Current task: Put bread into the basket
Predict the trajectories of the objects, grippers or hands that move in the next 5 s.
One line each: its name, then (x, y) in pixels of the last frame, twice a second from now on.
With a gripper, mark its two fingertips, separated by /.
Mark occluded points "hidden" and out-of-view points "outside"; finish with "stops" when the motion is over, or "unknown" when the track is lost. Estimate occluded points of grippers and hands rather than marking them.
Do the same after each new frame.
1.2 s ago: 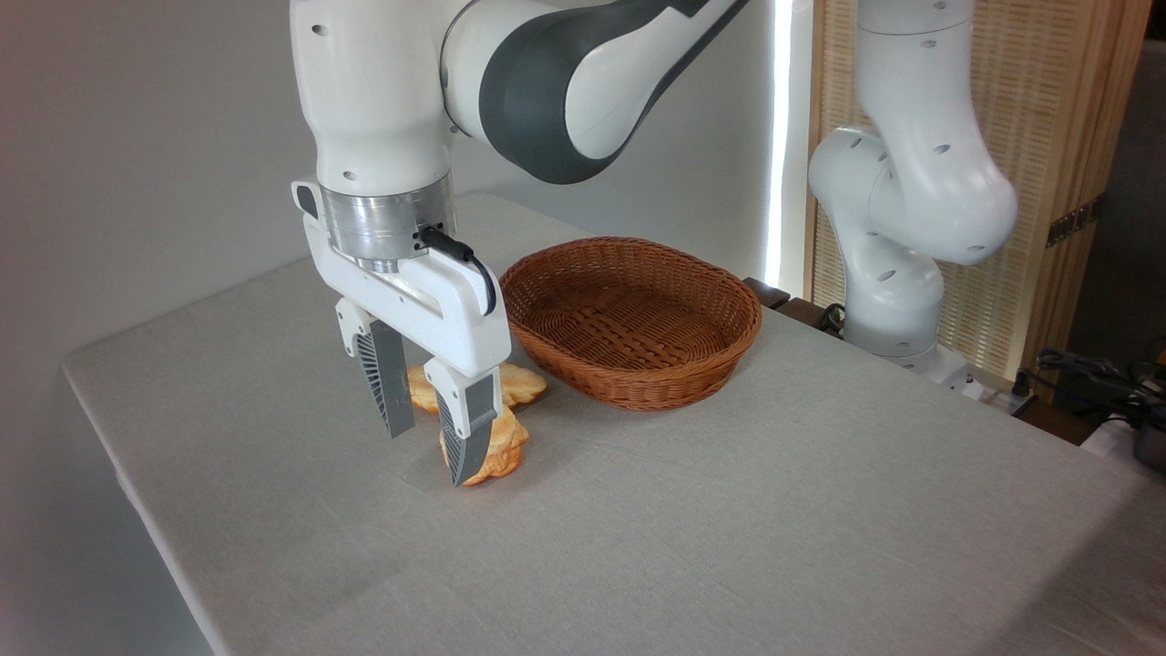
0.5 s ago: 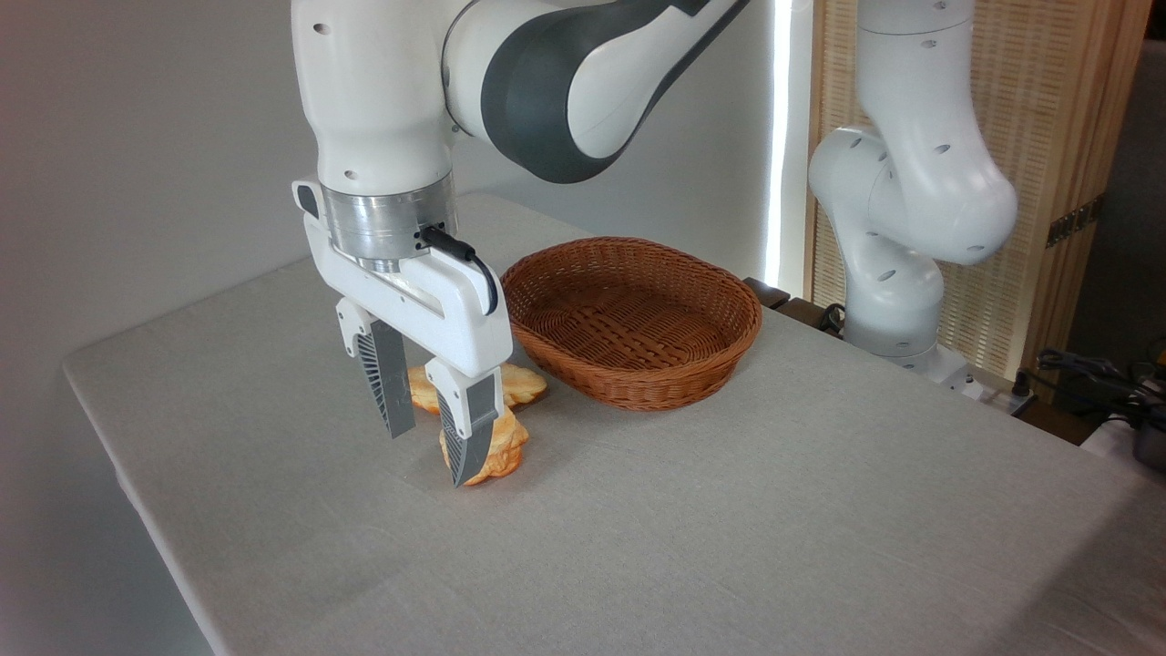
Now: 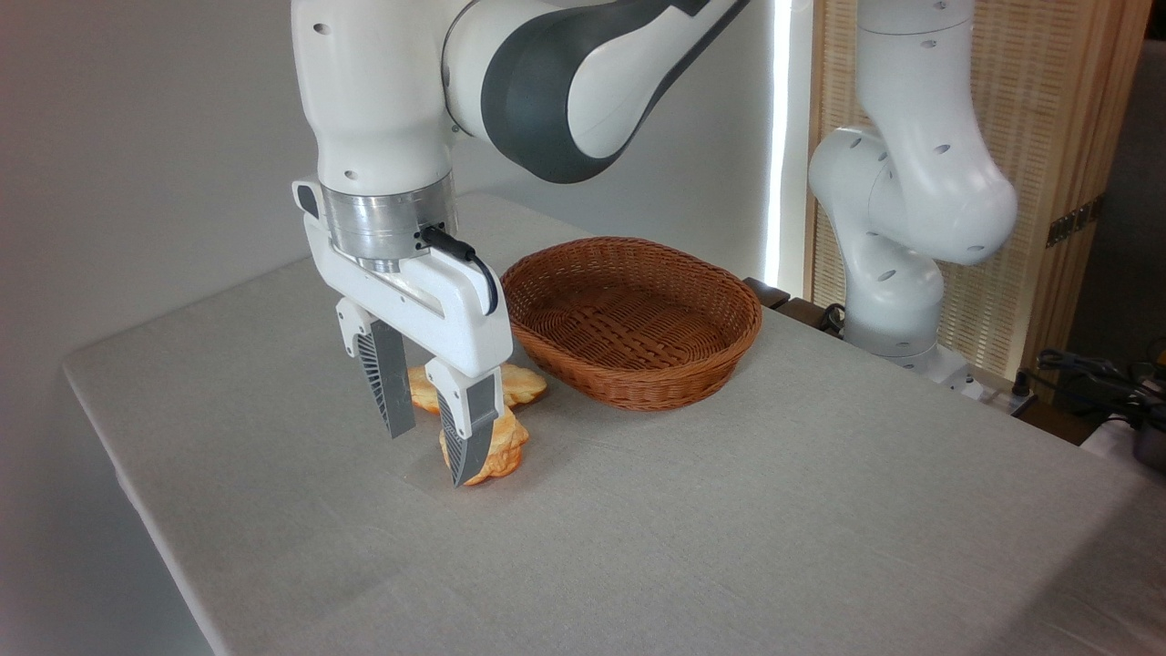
round golden bread roll: (483, 445) (483, 445) (483, 445) (483, 445) (483, 445) (483, 445) (485, 446) (480, 442) (503, 366) (560, 293) (620, 288)
white gripper with gray fingers: (401, 434)/(463, 483) (403, 434)/(463, 483) (406, 435)/(467, 483) (412, 426)/(468, 473) (435, 415)/(483, 461) (454, 420)/(494, 461) (463, 432)/(496, 465) (458, 426)/(490, 459) (482, 353)/(514, 380) (539, 285)/(571, 306) (566, 265)/(610, 290)

